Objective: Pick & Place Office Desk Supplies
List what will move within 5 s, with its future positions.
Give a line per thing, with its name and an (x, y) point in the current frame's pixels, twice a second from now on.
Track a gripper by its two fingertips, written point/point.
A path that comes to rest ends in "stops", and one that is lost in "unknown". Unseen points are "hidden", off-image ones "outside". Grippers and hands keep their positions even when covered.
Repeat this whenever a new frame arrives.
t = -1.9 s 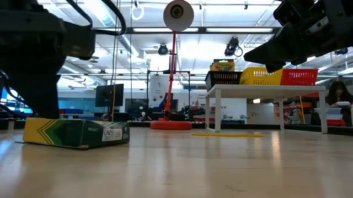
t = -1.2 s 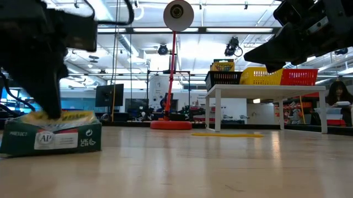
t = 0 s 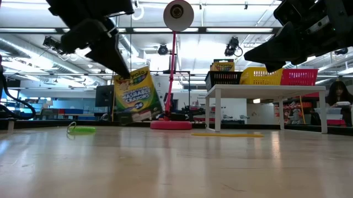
Crayola crayon box: (137, 96) (156, 84) (166, 92) (176, 101) (186, 110) (186, 111) (200, 85) (214, 60) (228, 34) (227, 52) (225, 65)
robot's left gripper: (127, 76)/(127, 76) (145, 64)/(145, 64) (160, 66)/(160, 66) (183, 84)/(183, 84) (182, 87)/(182, 87) (182, 87)/(182, 87) (181, 76)/(179, 86) (134, 58)/(135, 67) (131, 64)/(125, 61) (135, 26)/(133, 24) (138, 29)/(137, 29)
robot's right gripper: (246, 56)/(245, 57) (246, 56)/(245, 57) (246, 57)/(245, 58) (240, 63)/(239, 65) (208, 87)/(214, 92) (193, 90)/(197, 94) (194, 91)/(195, 93) (197, 69)/(197, 70) (235, 21)/(236, 22) (234, 40)/(234, 41) (230, 54)/(230, 54)

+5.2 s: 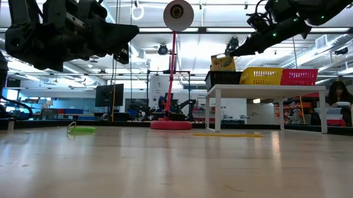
yellow rubber band: (227, 135) (227, 135) (227, 135) (227, 135) (227, 135) (227, 135) (227, 135) (231, 116) (236, 84) (246, 55) (259, 49)
robot's left gripper: (138, 29)/(137, 29) (138, 30)/(138, 30) (141, 55)/(141, 55) (147, 63)/(146, 63) stops
robot's right gripper: (230, 55)/(230, 54) (232, 42)/(234, 43) (238, 33)/(238, 33) (245, 72)/(244, 72) (234, 106)/(232, 104) (226, 130)/(225, 127) (224, 139)/(223, 136) (229, 134)/(228, 133) (237, 80)/(237, 80) (248, 32)/(248, 32) (261, 22)/(261, 22)

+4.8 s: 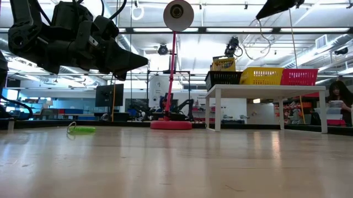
yellow rubber band: (257, 41) (263, 61) hidden hidden hidden hidden hidden hidden hidden hidden hidden
green coil keychain: (82, 129) (82, 129) (82, 129) (82, 129) (82, 129) (82, 129) (82, 129) (76, 129) (70, 129) (63, 129) (127, 103)
robot's left gripper: (147, 61)/(147, 61) (147, 61)/(147, 61) (147, 61)/(147, 60) (148, 55)/(148, 55) (152, 51)/(152, 50) (138, 99)/(138, 97) (96, 126)/(98, 127) (78, 129)/(79, 130) (70, 121)/(70, 123) (61, 130)/(61, 132) (124, 97)/(124, 97)
robot's right gripper: (257, 17)/(257, 17) (258, 38)/(259, 38) (253, 55)/(257, 54) (245, 46)/(248, 48) (244, 34)/(243, 35) (239, 60)/(239, 61) (237, 67)/(237, 68) (237, 68)/(237, 69) stops

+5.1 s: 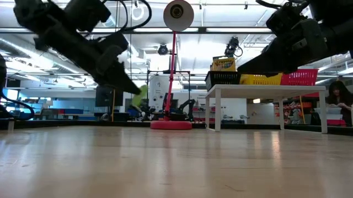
green coil keychain: (140, 97) (183, 96) (195, 98) (192, 101) (193, 102) (195, 100) (214, 74) (255, 42) (286, 45) hidden hidden
robot's left gripper: (137, 93)/(137, 93) (178, 91)/(179, 91) (192, 93)/(193, 93) (191, 96)/(192, 96) (190, 99)/(190, 98) (192, 100)/(193, 99) (173, 76)/(176, 73) (126, 43)/(123, 38) (119, 48)/(118, 47) (115, 46)/(114, 46) (107, 39)/(106, 39)
robot's right gripper: (238, 71)/(238, 71) (235, 73)/(235, 74) (212, 84)/(216, 87) (191, 98)/(196, 100) (192, 96)/(197, 98) (193, 96)/(194, 96) (201, 67)/(202, 68) (260, 23)/(260, 24) (284, 46)/(285, 46) (275, 71)/(278, 70) (275, 59)/(285, 57)

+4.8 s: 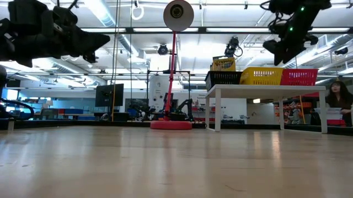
robot's left gripper: (110, 39)/(109, 39) (101, 37)/(101, 37) (97, 44)/(97, 44) (100, 39)/(100, 39) (101, 54)/(101, 54) stops
robot's right gripper: (276, 65)/(284, 63) (272, 40)/(274, 41) (280, 11)/(280, 12) (272, 37)/(272, 37) (271, 52)/(271, 52) (269, 57)/(269, 57) (269, 58)/(269, 58) (275, 69)/(275, 69) (271, 61)/(271, 61) (268, 59)/(268, 59) (267, 52)/(267, 52)

